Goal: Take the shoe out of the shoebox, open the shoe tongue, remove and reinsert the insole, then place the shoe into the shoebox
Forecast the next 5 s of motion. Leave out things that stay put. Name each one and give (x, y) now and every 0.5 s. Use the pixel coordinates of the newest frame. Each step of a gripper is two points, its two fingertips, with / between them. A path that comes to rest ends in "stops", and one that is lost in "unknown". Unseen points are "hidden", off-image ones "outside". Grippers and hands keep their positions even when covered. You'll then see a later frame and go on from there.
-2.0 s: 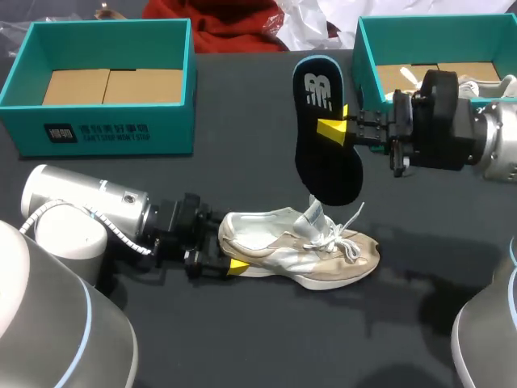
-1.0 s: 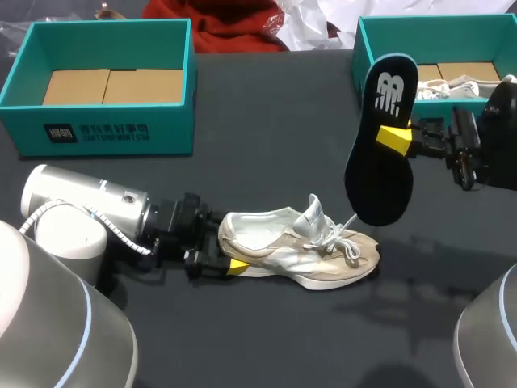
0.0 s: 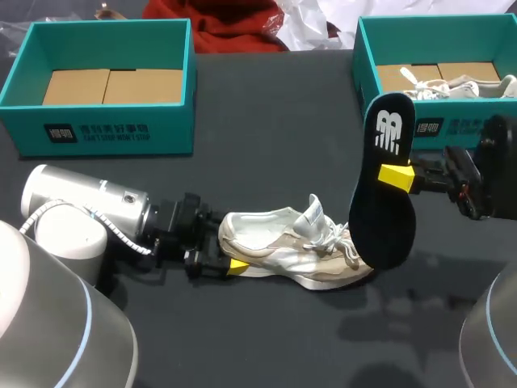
black and blue insole: (385, 183) (389, 208) (392, 211) stops
robot's left gripper: (251, 233)/(247, 266) (251, 233)/(247, 266) (250, 233)/(246, 268) (241, 234)/(239, 269) (236, 234)/(232, 269) (229, 234)/(226, 269) (214, 235)/(210, 271) (207, 228)/(204, 266) (208, 224)/(205, 261) (211, 214)/(208, 249) (215, 217)/(209, 256)
robot's right gripper: (379, 173)/(378, 171) (383, 198)/(382, 196) (386, 202)/(385, 199) stops

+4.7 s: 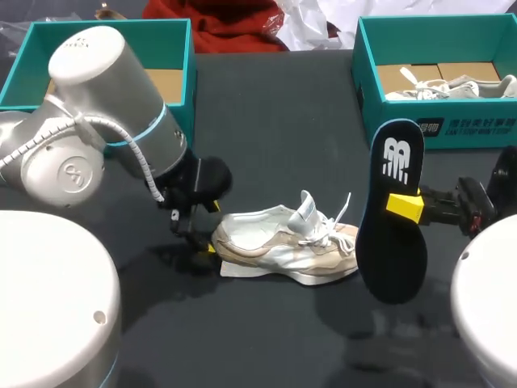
beige and white sneaker: (291, 246) (291, 246) (291, 246) (291, 246) (291, 246) (291, 246) (291, 246) (291, 247) (289, 247) (279, 247) (278, 245)
robot's left gripper: (213, 215)/(210, 252) (221, 215)/(214, 252) (229, 210)/(221, 247) (244, 195)/(239, 231) (251, 195)/(246, 231) (261, 198)/(260, 232) (265, 212)/(264, 238) (268, 222)/(267, 239) (265, 232)/(265, 234) (259, 224)/(258, 225) (259, 219)/(258, 221)

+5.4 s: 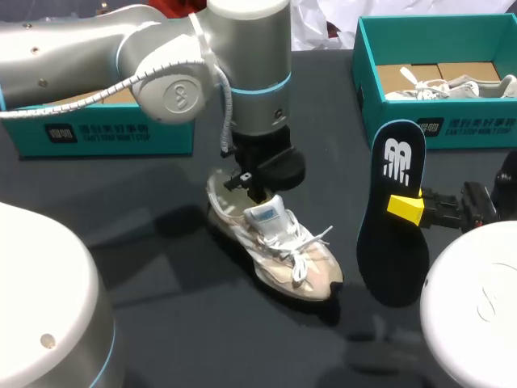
beige and white sneaker: (273, 238) (267, 237) (256, 234) (253, 244) (254, 256) (256, 258) (258, 257) stops
robot's left gripper: (265, 207)/(263, 208) (264, 205)/(262, 206) (262, 201)/(260, 201) (263, 212)/(261, 212) (265, 226)/(263, 226) (268, 229)/(266, 229) (271, 230)/(269, 230) (284, 230)/(269, 230) (310, 197)/(272, 203) (309, 152)/(267, 171) (294, 133)/(259, 159)

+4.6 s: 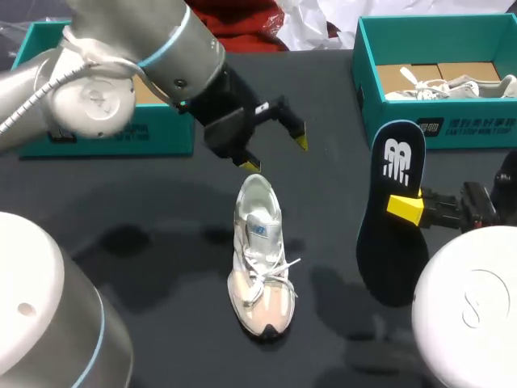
black and blue insole: (394, 214) (394, 214) (394, 214) (394, 214) (393, 188) (391, 159) (392, 145) (399, 124) (393, 112) (359, 104) (343, 98)
robot's left gripper: (303, 148)/(262, 168) (294, 129)/(261, 156) (289, 120)/(268, 153) (286, 107)/(273, 141) (276, 88)/(270, 125) (271, 80)/(267, 119) (270, 81)/(267, 120) (271, 80)/(267, 119) (271, 80)/(268, 119) (273, 76)/(270, 113) (282, 78)/(279, 116)
robot's right gripper: (387, 203)/(387, 201) (388, 203)/(388, 201) (388, 204)/(387, 202) (388, 204)/(388, 202) (389, 189)/(389, 188) (377, 133)/(377, 133) (388, 115)/(388, 116) (386, 100)/(387, 101) (374, 83)/(375, 85) (340, 81)/(340, 83) (326, 71)/(326, 73)

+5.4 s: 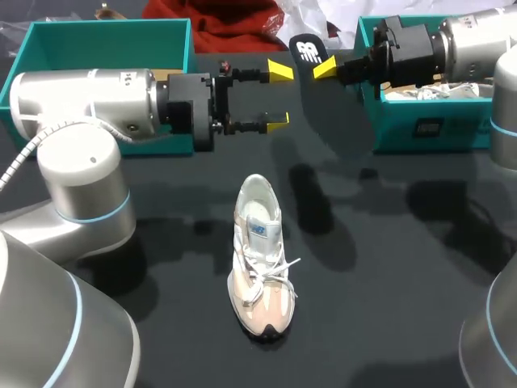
black and blue insole: (330, 96) (320, 99) (316, 102) (313, 104) (303, 107) (292, 108) (276, 111) (258, 114) (252, 109) (255, 99) (250, 92)
robot's left gripper: (292, 79)/(288, 117) (305, 83)/(300, 118) (312, 91)/(309, 109) (314, 95)/(312, 107) (316, 99)/(315, 102) (307, 102)/(307, 104) (272, 109)/(272, 111) (255, 111)/(255, 113) (253, 111)/(253, 114) (263, 104)/(263, 107) (255, 104)/(256, 106)
robot's right gripper: (313, 76)/(314, 78) (306, 78)/(306, 80) (302, 84)/(303, 86) (298, 84)/(299, 86) (298, 84)/(298, 86) (301, 80)/(302, 99) (320, 76)/(320, 115) stops

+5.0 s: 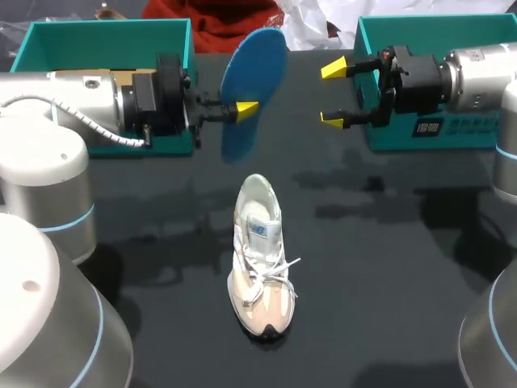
black and blue insole: (250, 92) (243, 84) (241, 93) (245, 111) (247, 120) (250, 122) (253, 124) (257, 124) (264, 123) stops
robot's left gripper: (255, 104)/(256, 106) (251, 94)/(252, 95) (250, 93)/(250, 92) (253, 103)/(254, 102) (255, 113)/(255, 111) (255, 116)/(256, 114) (260, 116)/(260, 114) (264, 112)/(264, 110) (272, 110)/(272, 108) stops
robot's right gripper: (321, 77)/(321, 115) (321, 77)/(320, 115) (321, 77)/(320, 115) (321, 77)/(320, 115) (318, 72)/(324, 109) (314, 50)/(333, 90) (298, 35)/(334, 70) (273, 33)/(321, 60) (247, 38)/(301, 56) (235, 46)/(291, 58) (223, 55)/(280, 61)

